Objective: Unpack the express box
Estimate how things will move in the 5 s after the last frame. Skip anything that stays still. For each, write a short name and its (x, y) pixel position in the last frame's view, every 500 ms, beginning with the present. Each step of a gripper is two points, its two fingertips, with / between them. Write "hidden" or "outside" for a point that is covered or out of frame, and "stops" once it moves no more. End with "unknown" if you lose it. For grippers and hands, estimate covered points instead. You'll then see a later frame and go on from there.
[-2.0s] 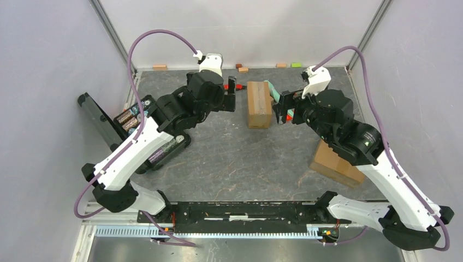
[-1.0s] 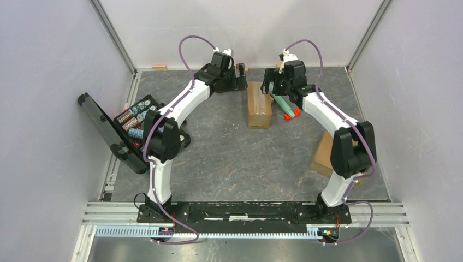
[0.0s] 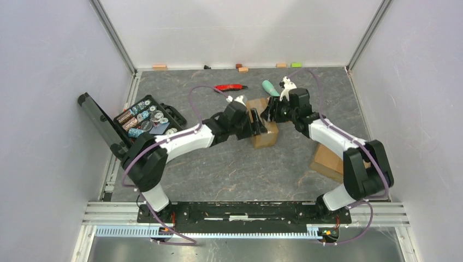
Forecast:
small taped cardboard box: (262, 123) (260, 130) (259, 136) stops
red and black utility knife: (231, 88) (231, 88) (231, 88) (228, 92) (224, 97) (222, 99) (221, 100) (221, 101) (221, 105) (230, 109) (243, 114)
robot's left gripper: (253, 133)/(266, 130) (238, 118)/(255, 114) (221, 69)/(238, 64) (226, 77)/(241, 72) (227, 87)/(239, 78) (224, 111)/(238, 104) (217, 88)/(233, 86) (212, 95)/(227, 96) (222, 100)/(225, 100) (233, 92)/(236, 93) (246, 112)/(247, 114)
robot's right gripper: (261, 115)/(271, 114) (260, 128)/(274, 125) (263, 116)/(279, 112) (265, 121)/(281, 117) (265, 128)/(280, 123) (269, 138)/(284, 133) (269, 138)/(284, 134) (271, 139)/(286, 135) (271, 138)/(286, 134) (266, 123)/(280, 115) (257, 114)/(267, 98)

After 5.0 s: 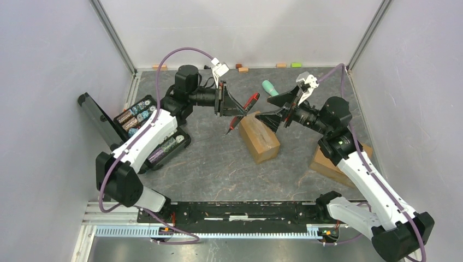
red and black utility knife: (243, 113) (244, 129) (246, 138) (247, 140) (250, 145) (260, 188) (274, 167) (278, 161) (279, 160) hidden (269, 150)
robot's left gripper: (246, 111)/(247, 113) (246, 126)/(244, 129) (249, 138)/(247, 140) (250, 139)/(248, 142) (253, 143)/(251, 146) (252, 120)/(250, 131) (246, 138)/(259, 150) (258, 168)/(274, 180) (264, 155)/(280, 165) (276, 164)/(278, 166) (271, 144)/(275, 147)
robot's right gripper: (257, 114)/(268, 99) (263, 128)/(266, 97) (265, 144)/(255, 115) (261, 148)/(248, 130) (256, 143)/(251, 136) (258, 134)/(258, 134) (269, 76)/(269, 76) (294, 108)/(310, 107) (306, 110)/(325, 111) (304, 113)/(323, 113) (286, 108)/(306, 100)

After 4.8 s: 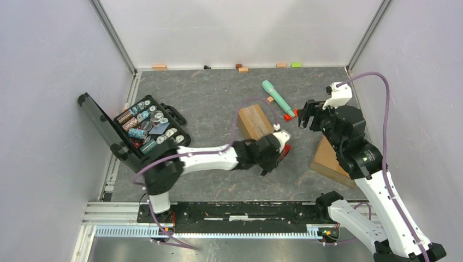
red and black utility knife: (277, 159) (257, 136) (254, 141) (252, 146) (254, 148) (256, 147) (257, 142) (258, 129) (263, 133) (266, 136) (261, 124)
robot's left gripper: (273, 161)/(276, 163) (254, 138)/(255, 141) (245, 151)/(244, 154) (244, 153)/(242, 156) (249, 150)/(247, 153) (251, 149)/(249, 152) (252, 140)/(249, 148) (246, 118)/(250, 135) (257, 132)/(254, 149) (262, 143)/(260, 153) (255, 132)/(254, 134)
robot's right gripper: (299, 110)/(319, 108) (278, 117)/(294, 94) (274, 142)/(274, 111) (274, 154)/(270, 125) (270, 157)/(265, 133) (267, 152)/(263, 135) (263, 142)/(262, 137) (261, 129)/(261, 126) (267, 138)/(268, 135) (269, 137)/(270, 134) (261, 119)/(273, 102)

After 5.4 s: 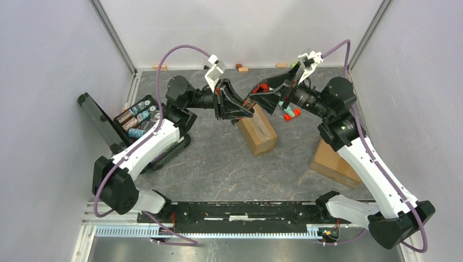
small taped cardboard box: (257, 130) (257, 130) (257, 130) (257, 130) (257, 130) (257, 130) (252, 136) (246, 150) (242, 154) stops
red and black utility knife: (251, 103) (255, 108) (258, 109) (267, 108) (288, 113) (294, 126) (290, 132) (280, 140) (271, 152) (265, 147) hidden
robot's left gripper: (254, 111)/(254, 113) (260, 118)/(259, 120) (262, 119)/(261, 121) (265, 115)/(263, 121) (236, 76)/(255, 79) (247, 91)/(264, 96) (243, 106)/(256, 109) (225, 129)/(238, 131) (237, 129)/(250, 131) (222, 120)/(239, 122) (208, 156)/(217, 156)
robot's right gripper: (251, 94)/(262, 80) (248, 101)/(253, 89) (249, 105)/(253, 98) (253, 103)/(255, 100) (288, 101)/(293, 100) (294, 118)/(299, 117) (289, 122)/(294, 121) (276, 131)/(280, 129) (262, 144)/(266, 142) (261, 139)/(265, 136) (240, 119)/(243, 115)

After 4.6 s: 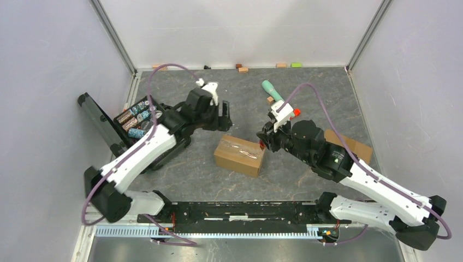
red and black utility knife: (265, 142) hidden hidden hidden (233, 127) (230, 130) stops
robot's left gripper: (215, 122)/(232, 124) (210, 161)/(218, 161) (214, 159)/(223, 158) (210, 153)/(221, 152) (207, 147)/(222, 145) stops
robot's right gripper: (258, 132)/(261, 129) (239, 118)/(242, 115) (247, 134)/(250, 130) (249, 128)/(252, 125) (229, 121)/(232, 117) (221, 125)/(223, 122) stops

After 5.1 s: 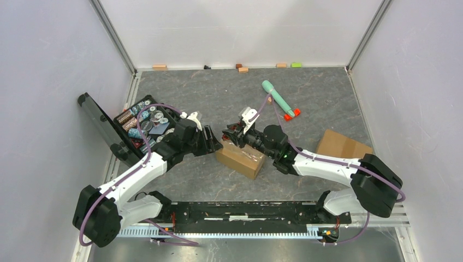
red and black utility knife: (229, 133) (232, 136) (234, 138) (235, 139) (238, 140) (241, 141) (237, 137) (236, 135) (237, 136) (238, 137) (244, 140)
robot's left gripper: (211, 148)/(221, 146) (210, 149)/(221, 146) (209, 147)/(221, 143) (216, 146)/(226, 142) (217, 146)/(226, 142) (217, 146)/(227, 141) (214, 139)/(224, 135) (211, 127)/(222, 122) (229, 128)/(235, 121) stops
robot's right gripper: (224, 129)/(226, 126) (228, 133)/(230, 130) (230, 134)/(232, 131) (231, 134)/(233, 131) (234, 136)/(236, 133) (238, 139)/(240, 135) (238, 137)/(241, 133) (231, 131)/(233, 128) (231, 131)/(233, 128) (234, 132)/(237, 129) (241, 135)/(244, 132)

